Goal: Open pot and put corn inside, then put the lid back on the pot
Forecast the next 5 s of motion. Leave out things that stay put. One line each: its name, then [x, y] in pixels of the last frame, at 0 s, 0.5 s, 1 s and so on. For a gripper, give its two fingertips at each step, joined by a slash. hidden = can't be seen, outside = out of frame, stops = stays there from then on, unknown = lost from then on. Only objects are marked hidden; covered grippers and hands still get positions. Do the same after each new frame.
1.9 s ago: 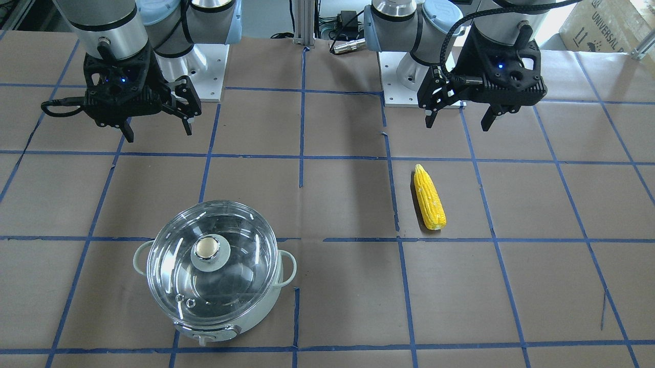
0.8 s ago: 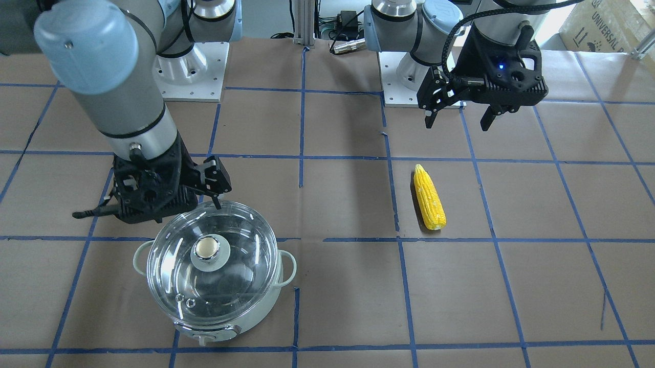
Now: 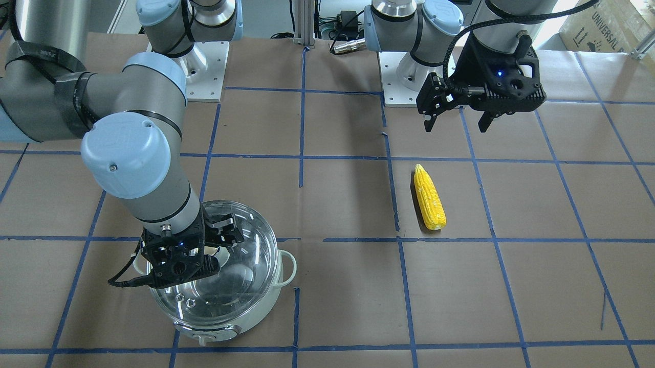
glass pot lid with knob: [212, 263] [212, 263] [212, 262] [198, 234] [171, 180] [165, 159] [163, 144] [160, 130] stops
yellow corn cob: [429, 197] [429, 197] [429, 197] [429, 197] [429, 197] [429, 197] [429, 197] [429, 197] [429, 197] [398, 206] [351, 220]
robot's left gripper: [479, 130]/[429, 130] [479, 131]/[429, 130] [478, 131]/[429, 130] [478, 131]/[429, 130] [500, 151]/[453, 150] [489, 190]/[449, 190] [466, 200]/[431, 200] [446, 206]/[414, 209] [443, 207]/[420, 209] [421, 217]/[411, 218] [361, 235]/[349, 235]
robot's right gripper: [231, 250]/[187, 262] [232, 249]/[192, 260] [227, 248]/[197, 257] [218, 235]/[191, 242] [186, 165]/[156, 172] [167, 115]/[137, 120] stops

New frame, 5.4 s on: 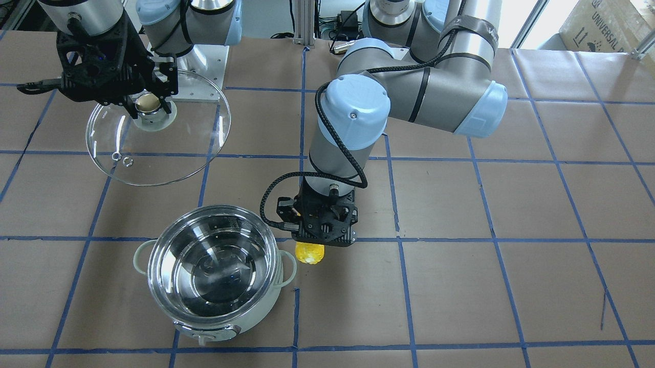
glass pot lid with knob: [158, 128] [157, 128] [158, 132] [160, 140] [162, 148] [170, 170] [183, 204] [196, 238] [204, 256] [206, 260] [208, 263]
yellow corn cob: [312, 231] [269, 240] [243, 249] [230, 259] [216, 269] [210, 274] stops
robot's left gripper: [317, 238]/[304, 236] [272, 246]/[259, 244] [247, 264]/[233, 262] [257, 271]/[217, 265] [318, 260]/[267, 255] [424, 210]/[376, 206] [469, 164]/[419, 163] [469, 158]/[419, 158] [468, 163]/[418, 163] stops
robot's right gripper: [168, 111]/[139, 116] [168, 112]/[139, 116] [168, 112]/[139, 116] [168, 111]/[139, 116] [170, 118]/[141, 123] [183, 171]/[155, 176] [206, 216]/[179, 223] [212, 236]/[185, 243] [216, 241]/[189, 249] [217, 246]/[192, 254] [218, 249]/[192, 256]

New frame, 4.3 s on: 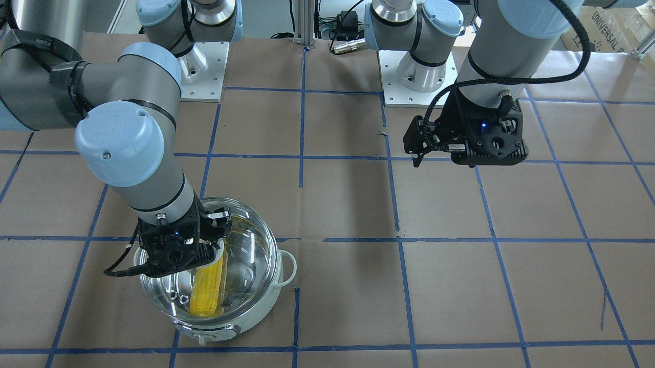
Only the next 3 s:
robot's right gripper: [217, 245]/[191, 252] [218, 248]/[192, 255] [222, 248]/[196, 256] [227, 247]/[201, 255] [226, 251]/[199, 260] [229, 238]/[177, 252] [213, 180]/[160, 191]

